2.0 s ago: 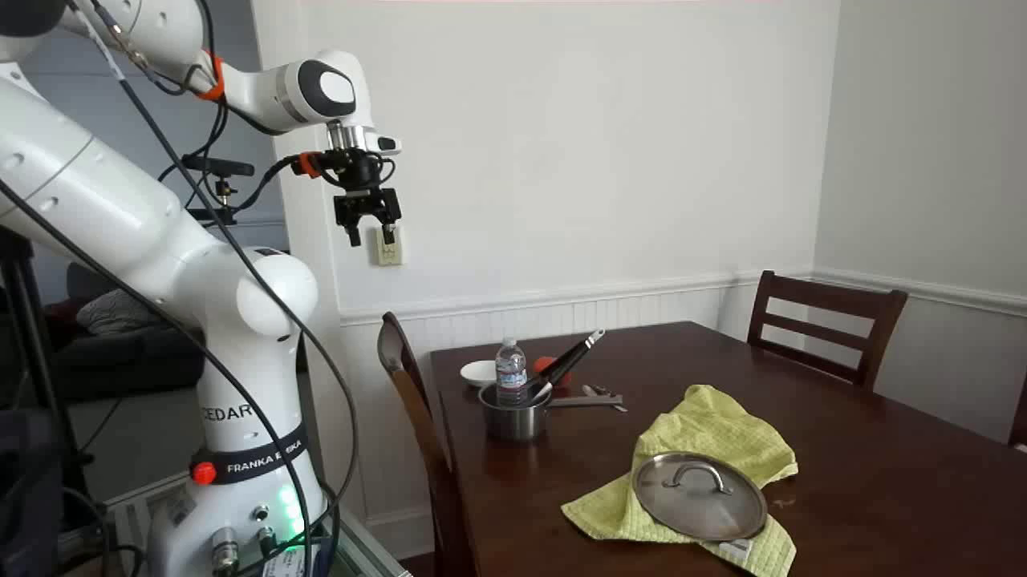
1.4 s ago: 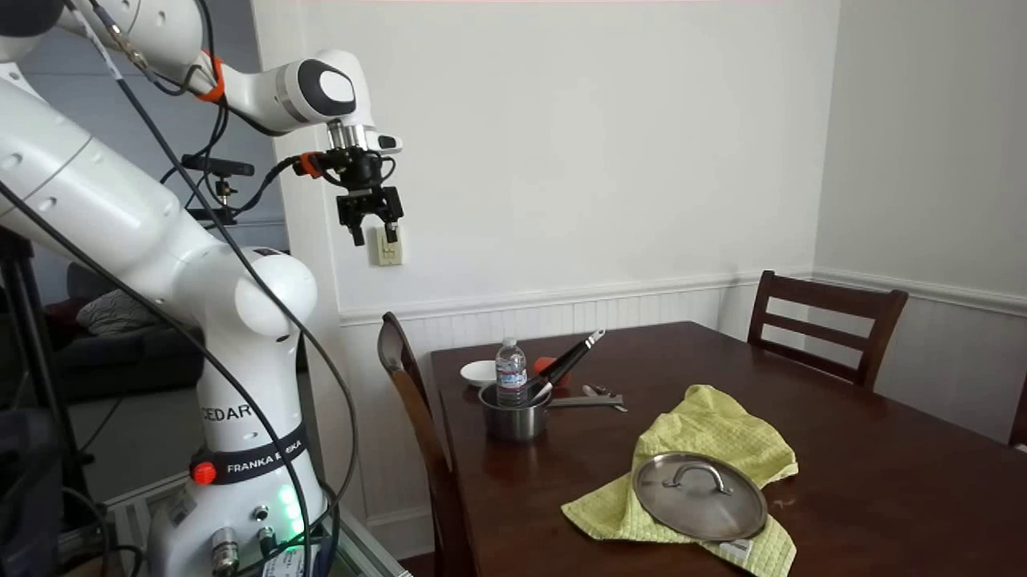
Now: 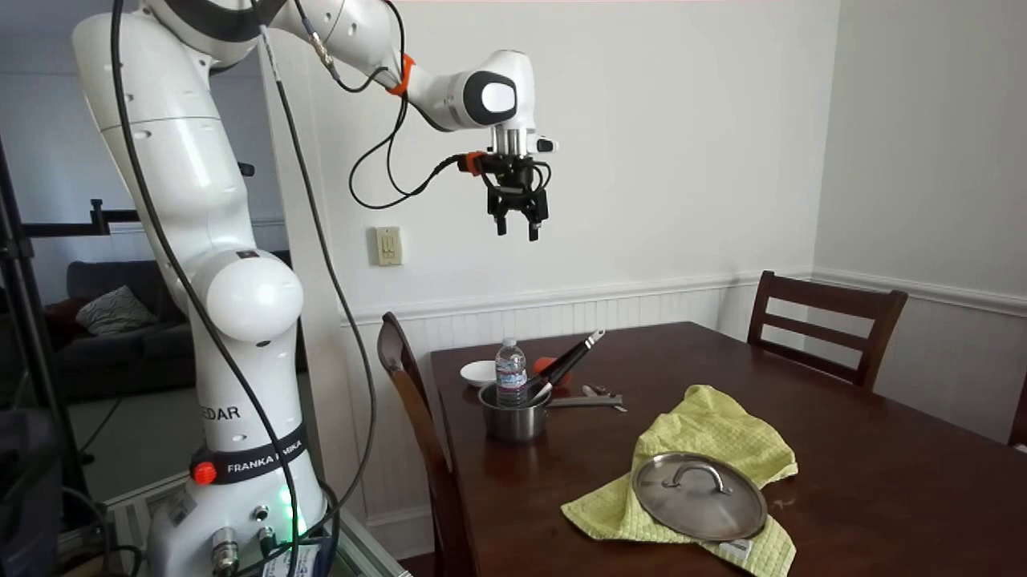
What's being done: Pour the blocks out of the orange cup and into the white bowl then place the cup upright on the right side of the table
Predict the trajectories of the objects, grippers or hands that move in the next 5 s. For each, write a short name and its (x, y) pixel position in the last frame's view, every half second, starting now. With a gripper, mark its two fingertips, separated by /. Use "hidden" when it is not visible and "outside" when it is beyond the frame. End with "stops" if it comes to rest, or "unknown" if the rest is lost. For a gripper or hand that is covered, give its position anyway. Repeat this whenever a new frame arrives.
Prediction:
orange cup: (552, 373) (552, 373) (552, 373) (552, 373) (552, 373) (552, 373) (555, 368) (554, 361) (539, 358) (516, 355) (491, 353)
gripper: (534, 240)/(505, 235) (545, 266)/(515, 255) (553, 324)/(522, 307) (557, 335)/(526, 319) (561, 359)/(532, 344) (559, 372)/(534, 361) (550, 366)/(540, 362) (543, 355)/(540, 354) (534, 345)/(532, 345) (511, 336)/(508, 336) (493, 352)/(491, 351)

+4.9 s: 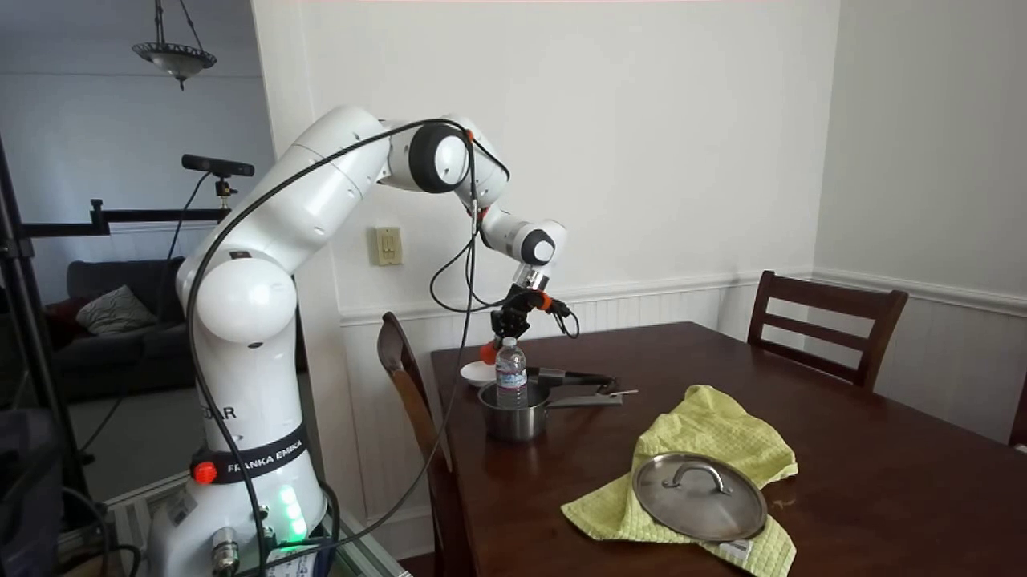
orange cup: (496, 354) (478, 349) (470, 340) (471, 323) (470, 313) (478, 314) (477, 295) (495, 290) (529, 295) (564, 299) (570, 312)
gripper: (499, 350)/(497, 350) (484, 351)/(483, 350) (476, 344)/(476, 344) (480, 329)/(479, 330) (469, 322)/(468, 323) (477, 324)/(476, 325) (480, 304)/(479, 305) (498, 295)/(497, 295) (543, 297)/(541, 299) (563, 305)/(561, 307) (564, 315)/(562, 317)

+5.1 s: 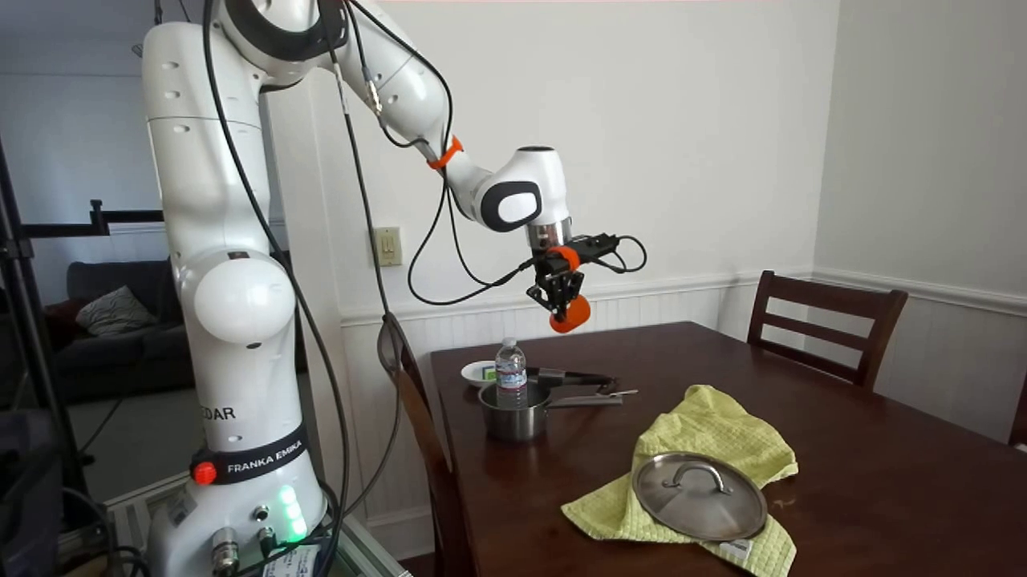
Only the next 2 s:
orange cup: (570, 314) (619, 319) (658, 351) (651, 373) (644, 386)
gripper: (563, 319)/(560, 321) (609, 318)/(605, 318) (647, 350)/(643, 350) (634, 370)/(631, 370) (635, 382)/(631, 382)

